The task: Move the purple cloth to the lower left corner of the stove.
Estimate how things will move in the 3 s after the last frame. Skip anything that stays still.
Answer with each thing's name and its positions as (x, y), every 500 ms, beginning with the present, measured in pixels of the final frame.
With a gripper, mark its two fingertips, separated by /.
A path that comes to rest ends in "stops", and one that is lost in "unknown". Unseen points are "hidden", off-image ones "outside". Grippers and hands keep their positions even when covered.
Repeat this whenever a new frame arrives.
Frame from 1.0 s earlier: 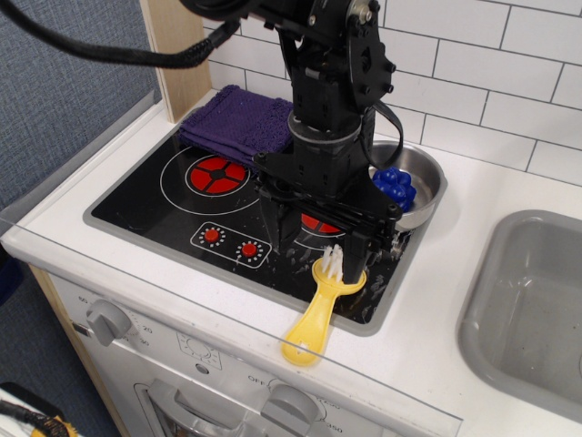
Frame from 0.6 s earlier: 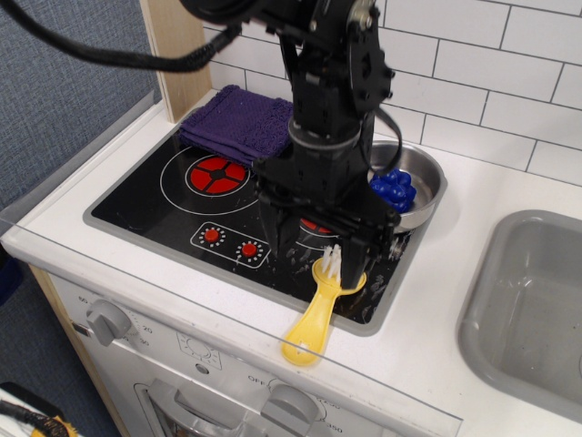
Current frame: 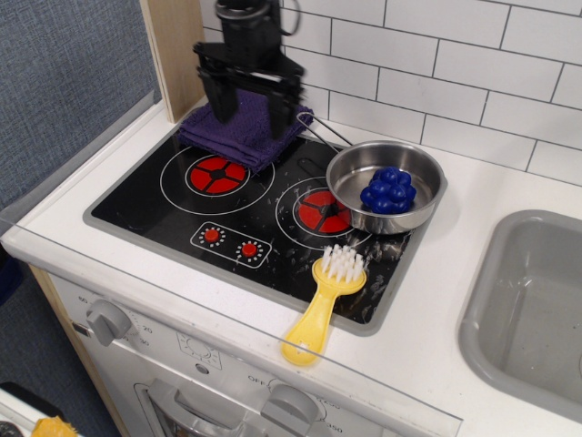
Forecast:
purple cloth: (245, 126) (245, 126) (248, 130) (202, 183) (157, 231) (158, 239) (158, 240)
black robot gripper: (224, 121)/(278, 137) (231, 111)/(271, 128) (236, 115)/(276, 135) (188, 166)/(231, 188) (139, 214)/(185, 239) (142, 214)/(195, 238) (125, 196)/(181, 218)

